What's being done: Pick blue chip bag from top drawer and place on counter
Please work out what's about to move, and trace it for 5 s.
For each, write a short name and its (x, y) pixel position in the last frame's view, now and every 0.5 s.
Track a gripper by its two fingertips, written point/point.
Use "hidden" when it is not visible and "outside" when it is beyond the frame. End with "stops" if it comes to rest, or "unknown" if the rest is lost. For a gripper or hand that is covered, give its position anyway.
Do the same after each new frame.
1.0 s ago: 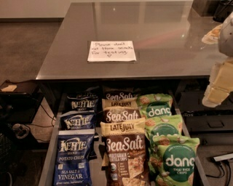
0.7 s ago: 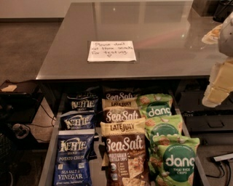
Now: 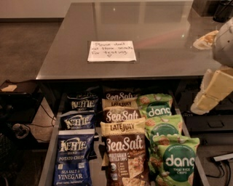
robot gripper: (194, 111)/(194, 45) (159, 120)/(162, 56) (121, 131)/(125, 70) (99, 144)/(103, 84) (101, 146)/(104, 86) (103, 153)/(107, 94) (103, 160)/(107, 102) (101, 164)/(105, 108) (96, 166)/(100, 110) (82, 172)/(90, 117) (74, 173)/(84, 120)

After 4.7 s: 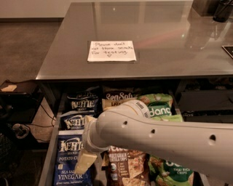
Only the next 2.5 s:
blue Kettle chip bag: (78, 133) (78, 133) (78, 133) (77, 134) (76, 136) (74, 138)
robot gripper: (78, 172)/(87, 118) (72, 174)/(83, 122) (72, 177)/(82, 126) (73, 178)/(81, 131) (73, 173)/(79, 136) (72, 167)/(77, 141)

